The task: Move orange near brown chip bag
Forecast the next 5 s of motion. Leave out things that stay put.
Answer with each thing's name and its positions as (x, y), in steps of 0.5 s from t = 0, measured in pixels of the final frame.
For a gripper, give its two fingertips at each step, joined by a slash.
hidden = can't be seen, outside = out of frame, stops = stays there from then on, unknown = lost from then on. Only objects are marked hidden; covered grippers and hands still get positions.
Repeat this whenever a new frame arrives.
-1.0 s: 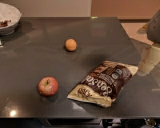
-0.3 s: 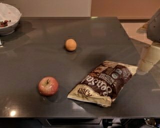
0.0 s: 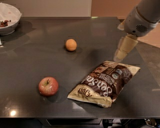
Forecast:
orange: (71, 45) (71, 45) (71, 45) (71, 45) (71, 45) (71, 45) (71, 45) (71, 45) (71, 44) (73, 44) (78, 45)
robot gripper: (117, 60)/(119, 28) (100, 52)/(104, 26) (88, 49)/(94, 26) (81, 48)/(87, 28) (76, 50)/(82, 32) (74, 50)/(79, 34) (72, 51)/(77, 35) (71, 51)/(75, 37) (70, 49)/(72, 41) (71, 49)/(74, 41) (76, 51)/(78, 42)

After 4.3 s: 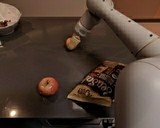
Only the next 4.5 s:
orange: (72, 44) (76, 45) (81, 46) (85, 49) (87, 54) (89, 57) (90, 59) (90, 60) stops
robot gripper: (70, 48)/(72, 40) (74, 50)/(77, 41) (79, 52)/(81, 43) (83, 54)/(85, 45) (85, 60)/(88, 50) (87, 63)/(89, 53) (88, 65)/(90, 55) (88, 67)/(91, 55) (88, 69)/(93, 52) (88, 72)/(95, 50)

